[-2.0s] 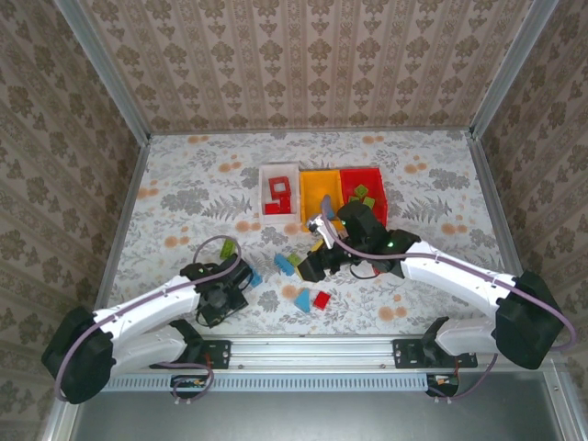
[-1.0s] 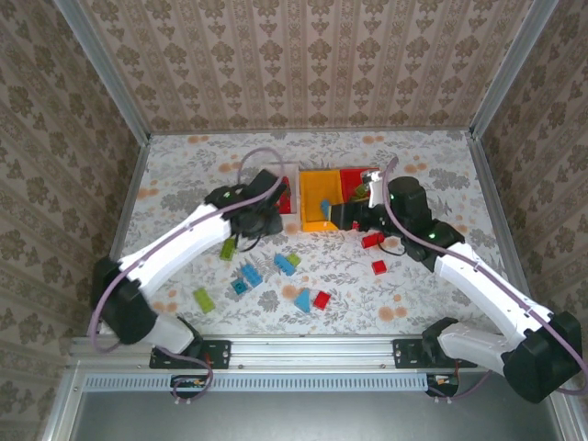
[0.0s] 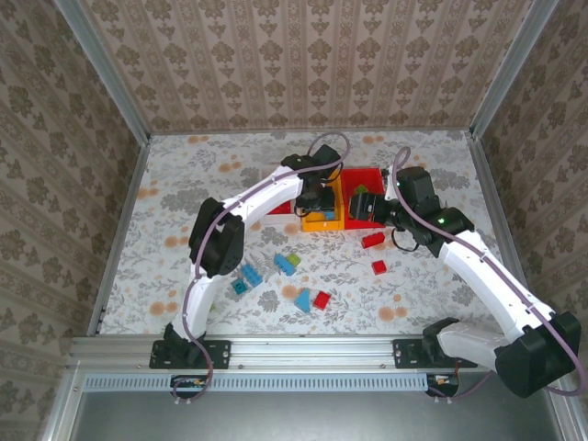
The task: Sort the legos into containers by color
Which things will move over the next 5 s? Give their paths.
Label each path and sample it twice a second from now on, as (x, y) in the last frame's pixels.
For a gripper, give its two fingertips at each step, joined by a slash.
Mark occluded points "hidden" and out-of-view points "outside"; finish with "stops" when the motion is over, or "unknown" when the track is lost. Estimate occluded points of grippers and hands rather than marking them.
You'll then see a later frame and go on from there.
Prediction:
robot's left gripper: (315, 210)/(326, 209) (313, 203)/(327, 202) (289, 211)/(308, 211) (317, 258)/(335, 265) (363, 258)/(382, 270) (369, 258)/(390, 271) (373, 262)/(388, 276) (377, 267)/(384, 275) (331, 248)/(340, 253) (273, 202)/(283, 202) (273, 203)/(290, 202)
robot's right gripper: (354, 204)/(377, 207) (354, 207)/(378, 209) (349, 224)/(374, 224) (363, 231)/(388, 233) (407, 203)/(438, 212) (417, 207)/(450, 216) (417, 207)/(450, 217) (416, 208)/(450, 217) (384, 211)/(414, 212) (324, 225)/(349, 220) (316, 228)/(340, 223)

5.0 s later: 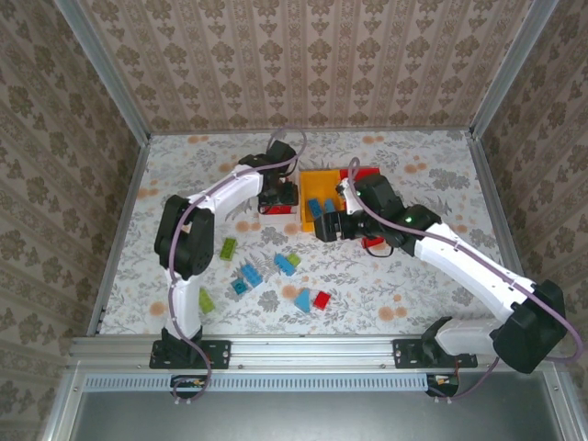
long green brick: (203, 300) (203, 300) (203, 300) hidden hidden hidden hidden (373, 208) hidden (373, 208) (373, 208)
robot's left gripper: (273, 203)/(290, 202) (219, 215)/(242, 208) (168, 272)/(192, 260) (154, 283)/(178, 271) (156, 279)/(181, 268) (205, 243)/(228, 235) (293, 214)/(314, 215) (293, 220)/(315, 222) (251, 255)/(274, 251) (254, 263)/(275, 253) (274, 263)/(290, 250)
robot's right gripper: (316, 228)/(340, 223) (263, 293)/(278, 271) (214, 326)/(228, 298) (197, 309)/(213, 288) (214, 299)/(221, 290) (286, 216)/(296, 211) (358, 194)/(368, 194) (354, 197)/(374, 199) (332, 204)/(354, 200) (314, 256)/(333, 244) (315, 261)/(333, 247)

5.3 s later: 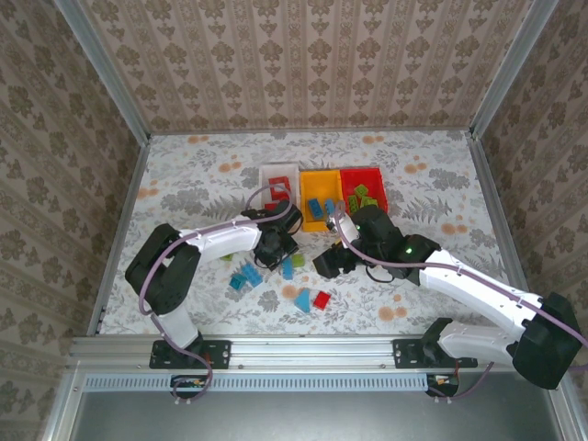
blue stepped brick: (288, 267) (286, 268) (292, 243) (304, 219) (320, 194) (321, 195) hidden (322, 194) stops
robot's left gripper: (277, 263)/(288, 254) (276, 266)/(287, 258) (279, 261)/(285, 257) (321, 192)/(328, 190) (315, 188)/(326, 187) (311, 191)/(331, 191) (353, 230)/(371, 242) (358, 235)/(374, 251) (369, 240)/(377, 248) (356, 245)/(361, 250) (282, 192)/(288, 192)
robot's right gripper: (315, 261)/(333, 247) (315, 261)/(333, 247) (321, 250)/(340, 239) (341, 210)/(363, 209) (345, 203)/(367, 204) (353, 209)/(376, 212) (385, 223)/(408, 234) (401, 241)/(422, 259) (400, 242)/(419, 259) (398, 241)/(416, 255) (324, 239)/(345, 233)

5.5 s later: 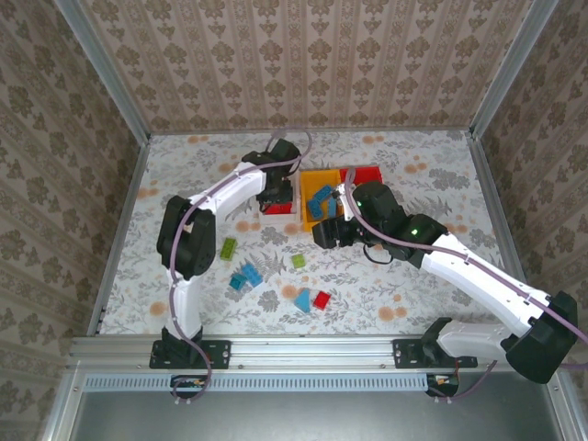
small green square brick: (298, 261) (298, 261) (298, 261) hidden hidden hidden hidden (359, 214) stops
red square brick: (322, 300) (322, 300) (322, 300) (322, 300) (322, 300) (322, 300) (322, 300) (322, 300) (322, 300) (321, 300) (313, 280)
robot's left gripper: (272, 200)/(279, 200) (272, 200)/(288, 200) (244, 209)/(265, 205) (234, 257)/(254, 253) (237, 262)/(256, 258) (299, 214)/(320, 217) (320, 229)/(339, 239) (315, 277)/(332, 295) (312, 287)/(332, 301) (311, 297)/(327, 307) (313, 291)/(322, 296)
robot's right gripper: (314, 230)/(335, 222) (314, 231)/(336, 222) (298, 271)/(317, 257) (292, 270)/(310, 262) (300, 259)/(309, 256) (361, 209)/(370, 210) (355, 207)/(372, 211) (368, 207)/(391, 213) (374, 254)/(396, 259) (376, 264)/(398, 270) (374, 264)/(394, 269)

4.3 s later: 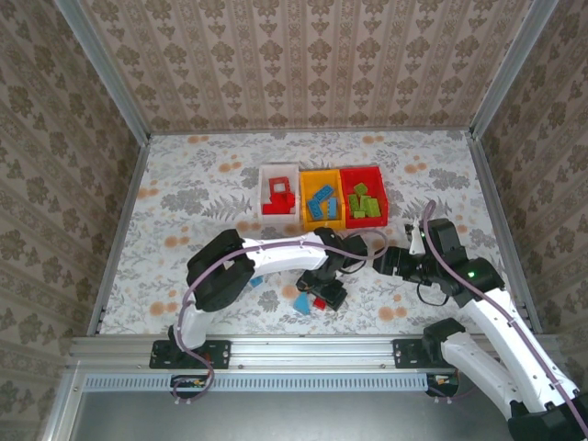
red square brick: (322, 300) (321, 300) (303, 250) (284, 200) (278, 185) (278, 184) (278, 184) (278, 184) (278, 184) (278, 184) hidden
robot's left gripper: (309, 293)/(329, 306) (315, 299)/(325, 306) (300, 252)/(309, 255) (268, 188)/(278, 188) (268, 185)/(281, 186) (260, 179)/(277, 180) (198, 239)/(217, 233) (178, 270)/(198, 264) (176, 274)/(196, 269) (198, 266)/(217, 263) (273, 222)/(291, 223)
robot's right gripper: (375, 261)/(397, 266) (376, 264)/(398, 270) (360, 254)/(377, 257) (327, 237)/(345, 237) (312, 218)/(330, 216) (291, 234)/(311, 227) (235, 255)/(258, 244) (216, 258)/(241, 250) (227, 253)/(238, 251) (249, 247)/(259, 244) (343, 197)/(353, 198)

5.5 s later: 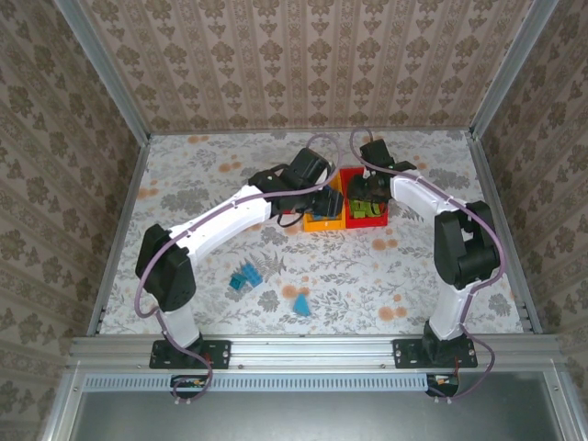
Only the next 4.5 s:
blue rectangular brick: (251, 275) (251, 275) hidden hidden hidden hidden hidden (318, 199) stops
robot's left gripper: (320, 203)/(337, 206) (272, 241)/(292, 241) (248, 290)/(269, 279) (250, 288)/(267, 277) (252, 282)/(262, 276) (285, 234)/(294, 231) (318, 199)/(327, 198) (314, 203)/(331, 203) (260, 222)/(280, 219) (221, 266)/(239, 259)
robot's right gripper: (352, 193)/(366, 195) (345, 193)/(367, 194) (300, 258)/(317, 246) (298, 266)/(314, 251) (297, 268)/(313, 252) (311, 244)/(329, 235) (344, 220)/(367, 218) (335, 253)/(357, 243) (306, 326)/(317, 296) (296, 319)/(305, 290)

